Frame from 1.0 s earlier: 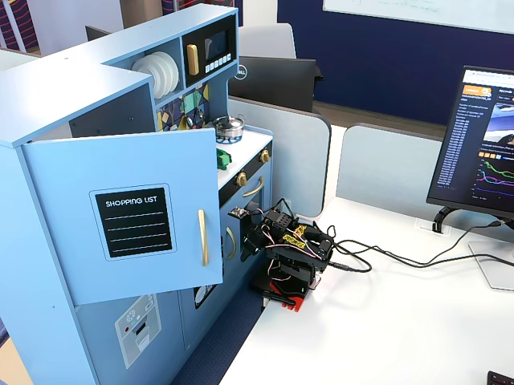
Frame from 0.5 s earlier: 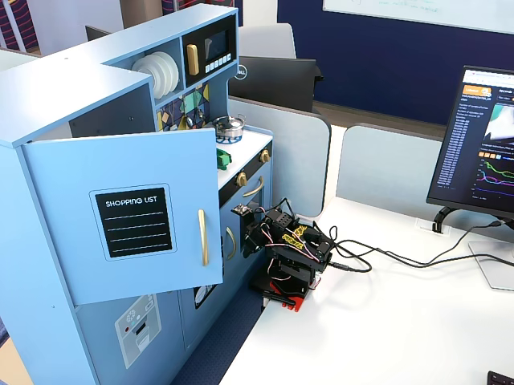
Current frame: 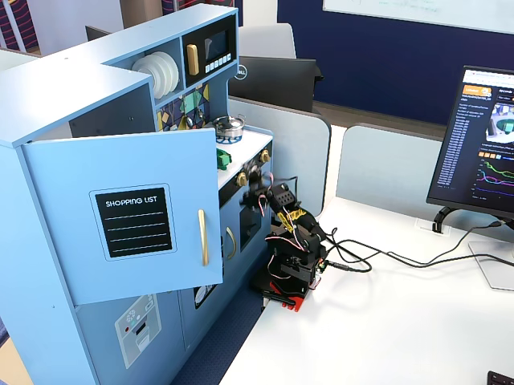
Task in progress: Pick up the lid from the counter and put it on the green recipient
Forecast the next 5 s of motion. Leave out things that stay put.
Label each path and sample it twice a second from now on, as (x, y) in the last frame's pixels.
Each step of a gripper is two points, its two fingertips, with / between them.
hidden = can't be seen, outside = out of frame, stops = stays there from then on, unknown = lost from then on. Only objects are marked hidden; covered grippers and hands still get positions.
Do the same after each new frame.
green lid: (208, 153) (208, 153) (208, 153) (208, 153) (208, 153) (205, 140) (197, 126) (181, 128) hidden hidden hidden
black robot gripper: (239, 205)/(243, 201) (220, 164)/(227, 163) (216, 163)/(225, 158) (213, 162)/(222, 154) (209, 159)/(215, 155) (208, 148)/(213, 145) (202, 136)/(207, 132) (191, 141)/(196, 137) (190, 154)/(195, 151) stops

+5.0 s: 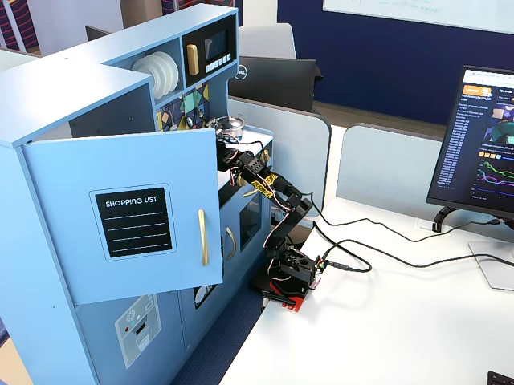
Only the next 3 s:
black robot gripper: (190, 156)/(195, 152) (190, 155)/(197, 147) (191, 150)/(200, 141) (199, 150)/(208, 140) (215, 181)/(222, 172) (234, 239)/(238, 234) (241, 261)/(244, 259)

